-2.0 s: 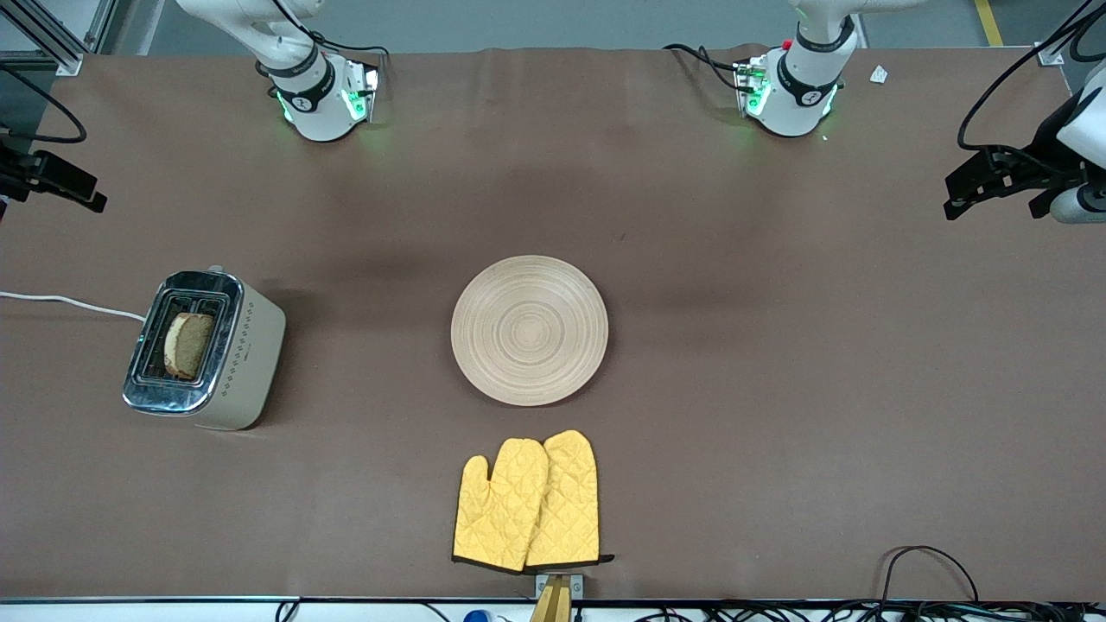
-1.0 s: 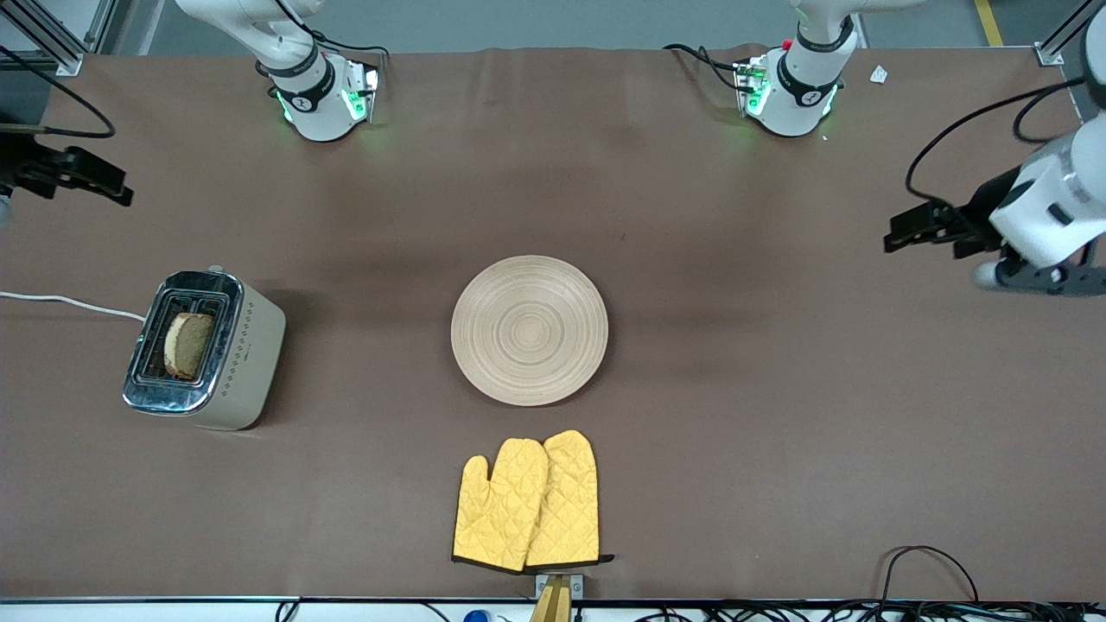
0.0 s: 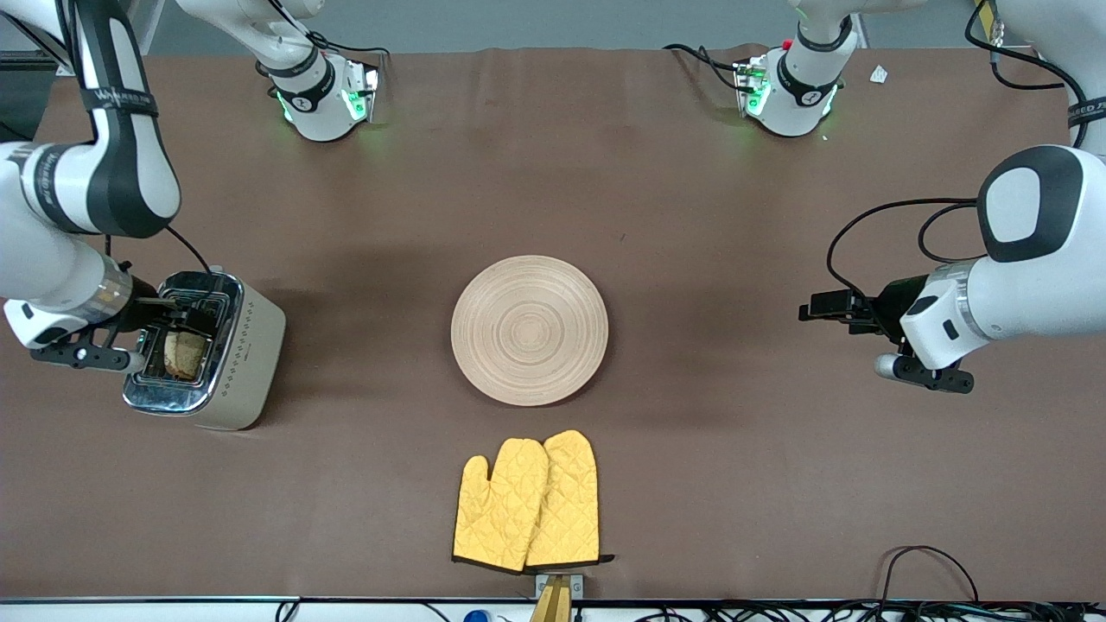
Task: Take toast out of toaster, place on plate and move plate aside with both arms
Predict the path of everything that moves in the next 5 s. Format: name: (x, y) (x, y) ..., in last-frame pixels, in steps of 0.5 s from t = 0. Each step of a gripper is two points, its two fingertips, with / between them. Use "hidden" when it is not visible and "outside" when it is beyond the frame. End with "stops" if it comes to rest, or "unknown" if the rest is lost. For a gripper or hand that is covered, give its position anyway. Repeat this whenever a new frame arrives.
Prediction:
slice of toast: (188, 344) (188, 344) (182, 340) (269, 320) (398, 311) (523, 311) (537, 323) (520, 333) stops
robot's left gripper: (801, 315)/(848, 327) (781, 319)/(820, 334) (771, 322)/(806, 337) (758, 325)/(789, 339) (743, 328)/(768, 340) (737, 327)/(758, 340) (712, 333)/(725, 342) (682, 331)/(692, 337) (649, 334)/(658, 341) (625, 329)/(633, 336) (607, 332)/(615, 337)
robot's right gripper: (155, 328)/(209, 334) (167, 336)/(199, 338) (177, 338)/(183, 338) (217, 299)/(222, 299) (471, 302)/(474, 302) (545, 299)/(548, 300) (512, 322)/(516, 322) (469, 315)/(495, 314) (342, 290)/(386, 283) (108, 265)/(183, 261) outside/(61, 214)

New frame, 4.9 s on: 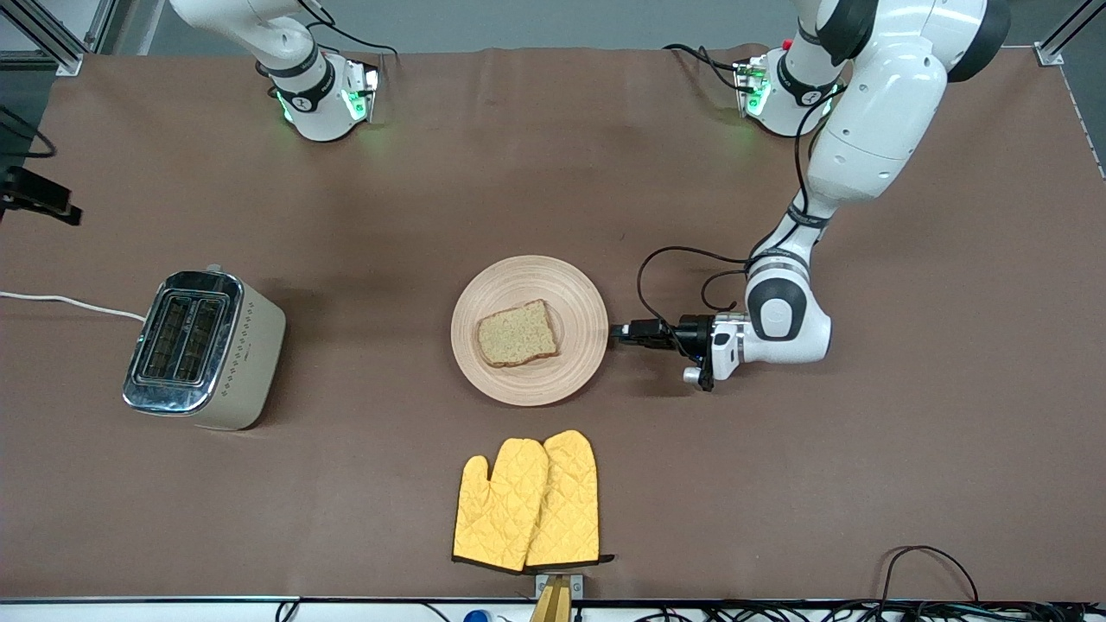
slice of toast: (517, 335) (517, 335) (517, 341) (529, 356) (562, 368) (644, 388) (735, 400) (798, 407) (809, 391) (806, 378) (804, 375)
round wooden plate: (529, 330) (529, 330) (529, 336) (540, 346) (574, 356) (654, 375) (745, 387) (807, 394) (818, 379) (815, 366) (812, 363)
robot's left gripper: (610, 331)/(619, 337) (597, 332)/(605, 337) (598, 335)/(599, 335) (602, 345)/(604, 346) (651, 352)/(653, 352) (738, 365)/(739, 365) (824, 375)/(824, 376) (881, 378)/(881, 379) (889, 368)/(889, 369) (879, 350)/(879, 352) (904, 349)/(904, 357)
robot's right gripper: (2, 215)/(76, 218) outside/(65, 219) (48, 219)/(122, 214) (43, 214)/(118, 210) (54, 214)/(128, 211) (73, 210)/(147, 209) (68, 210)/(143, 209) (58, 209)/(133, 208) (69, 202)/(143, 200) (76, 202)/(150, 199) (88, 198)/(162, 196)

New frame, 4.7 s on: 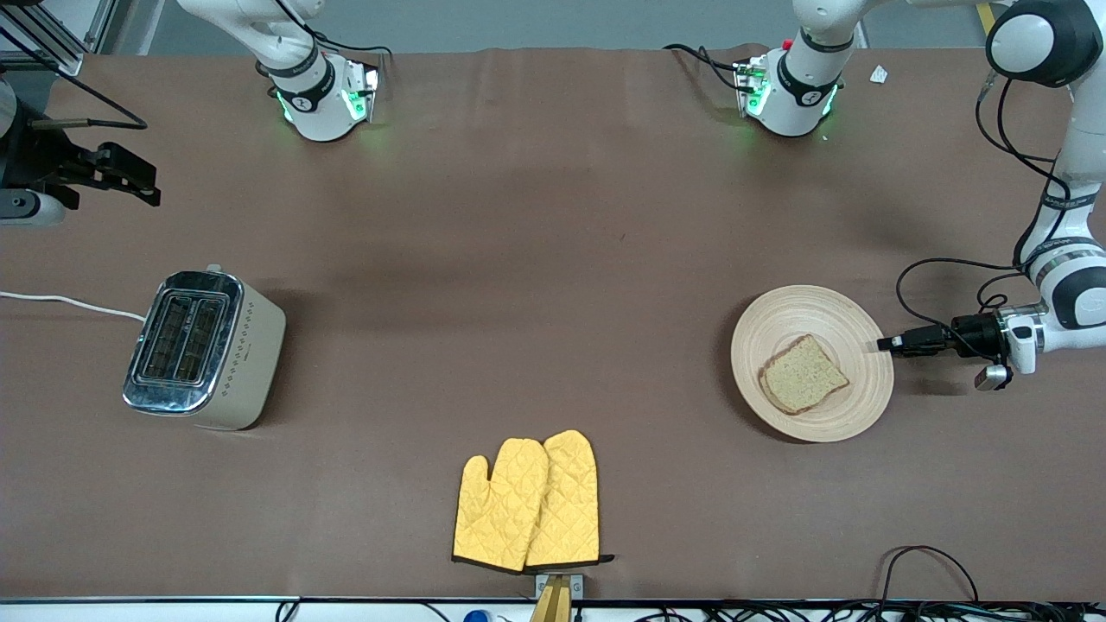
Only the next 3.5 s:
robot's left gripper: (880, 346)/(879, 350) (938, 353)/(941, 361) (946, 360)/(964, 362) (904, 354)/(942, 339) (926, 302)/(984, 290) (920, 232)/(997, 223) (916, 194)/(989, 191) (916, 190)/(990, 192)

